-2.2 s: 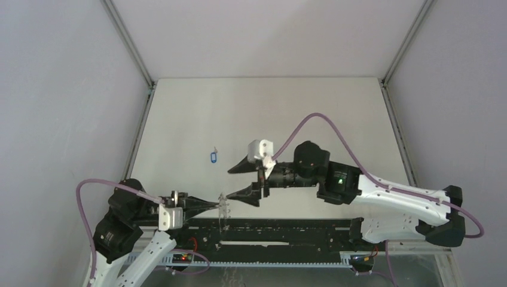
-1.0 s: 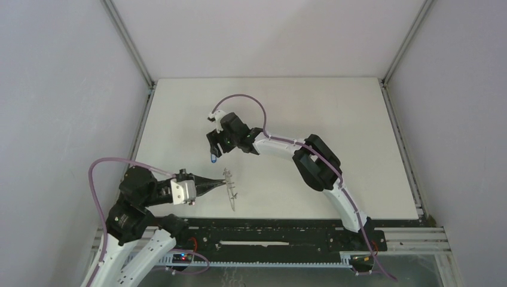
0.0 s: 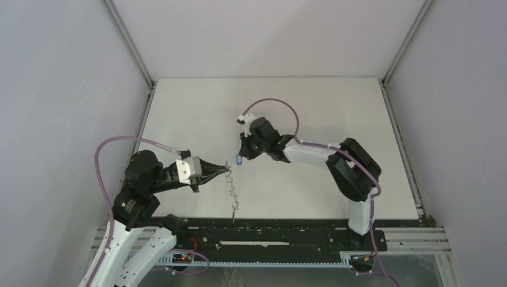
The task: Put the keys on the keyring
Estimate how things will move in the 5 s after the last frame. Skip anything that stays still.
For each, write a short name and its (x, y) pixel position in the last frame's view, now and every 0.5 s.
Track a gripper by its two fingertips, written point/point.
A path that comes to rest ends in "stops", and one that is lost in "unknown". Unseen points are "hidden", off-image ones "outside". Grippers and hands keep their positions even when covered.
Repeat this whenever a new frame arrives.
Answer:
key with blue tag: (239, 159) (267, 164) (275, 170) (273, 177) (273, 178) (273, 178) (272, 178) (268, 171) (263, 159) (259, 173) (258, 175)
large metal keyring with small rings: (232, 188) (236, 171) (239, 169) (240, 164) (238, 161) (233, 159) (235, 158) (238, 164) (237, 171) (243, 185) (239, 188)
robot's left gripper: (229, 168)/(229, 168) (234, 160)/(234, 160) (233, 148)/(233, 148) (231, 145)/(231, 145) (231, 143)/(231, 143) (231, 144)/(231, 144) (231, 144)/(231, 144) (231, 147)/(231, 147) (231, 158)/(231, 158) (235, 169)/(235, 169) (239, 181)/(239, 181)
robot's right gripper: (241, 153)/(241, 153) (268, 156)/(268, 156) (277, 166)/(280, 163) (276, 159)/(293, 151) (270, 165)/(284, 171) (274, 172)/(282, 178) (275, 172)/(277, 174) (274, 167)/(274, 167) (261, 155)/(261, 155) (255, 169)/(255, 169) (258, 168)/(258, 168)

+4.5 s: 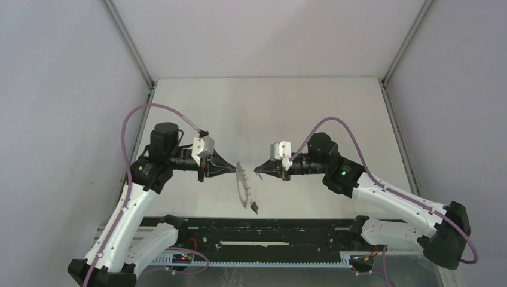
large metal keyring with small rings: (243, 186) (238, 188) (245, 190) (251, 191) (253, 192) (252, 192) (252, 192) (249, 187) stops
robot's left gripper: (235, 170)/(235, 170) (239, 181)/(239, 181) (243, 181)/(243, 181) (246, 177)/(246, 177) stops

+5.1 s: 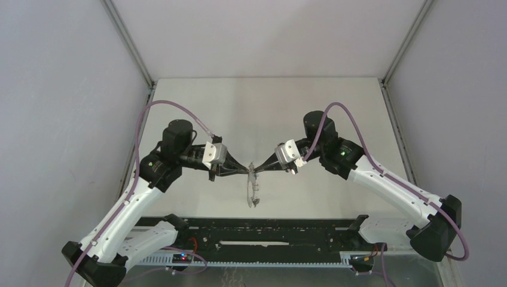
key with blue tag: (256, 174) (256, 173) (256, 173) (256, 172) (255, 172) (255, 169) (253, 164) (253, 166) (254, 167) (254, 168) (254, 155)
robot's right gripper: (254, 171)/(254, 171) (254, 169)/(254, 169) (254, 168)/(254, 168) (254, 168)/(254, 168) (253, 168)/(253, 168) (251, 168)/(251, 168) (247, 167)/(247, 167) (246, 166)/(246, 166) (242, 164)/(242, 164) (242, 163)/(240, 158) (244, 156)/(240, 148)

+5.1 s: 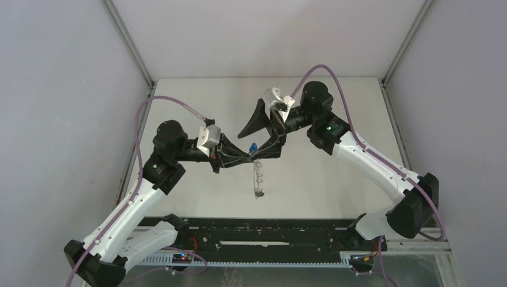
key with blue tag: (253, 149) (248, 149) (245, 144) (245, 145) (245, 147) (246, 147) (248, 149) (248, 157) (244, 164) stops
large metal keyring with small rings: (258, 177) (256, 171) (255, 164) (254, 165) (254, 167) (254, 168) (253, 167) (254, 169) (251, 179) (250, 182) (250, 177)
robot's left gripper: (254, 159)/(254, 159) (253, 156)/(253, 156) (251, 149)/(251, 149) (250, 151)/(250, 151) (250, 153)/(250, 153) (250, 153)/(250, 153) (249, 151)/(250, 162) (237, 154)/(238, 165) (241, 155)/(241, 162) (241, 163)/(241, 164) (241, 164)/(241, 164)
robot's right gripper: (248, 158)/(238, 138) (251, 141)/(244, 116) (255, 147)/(256, 125) (257, 153)/(257, 141) (249, 152)/(249, 146) (249, 150)/(249, 149) (251, 148)/(251, 148) (252, 155)/(252, 155) (248, 161)/(248, 161) (246, 164)/(246, 164) (248, 160)/(248, 160)

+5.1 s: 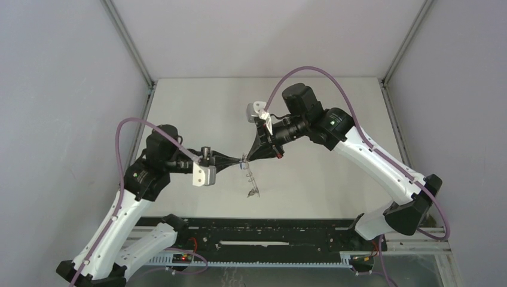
robot's left gripper: (240, 162)/(240, 162) (240, 162)/(240, 163) (238, 153)/(239, 162) (246, 149)/(247, 155) (244, 151)/(244, 155) stops
robot's right gripper: (248, 157)/(248, 157) (245, 153)/(245, 153) (245, 149)/(245, 149) (246, 148)/(246, 148) (246, 149)/(246, 149) (245, 151)/(245, 150) (246, 145)/(246, 137) (244, 152)/(244, 149) (244, 154)/(244, 148) (245, 156)/(245, 149) (243, 153)/(243, 152)

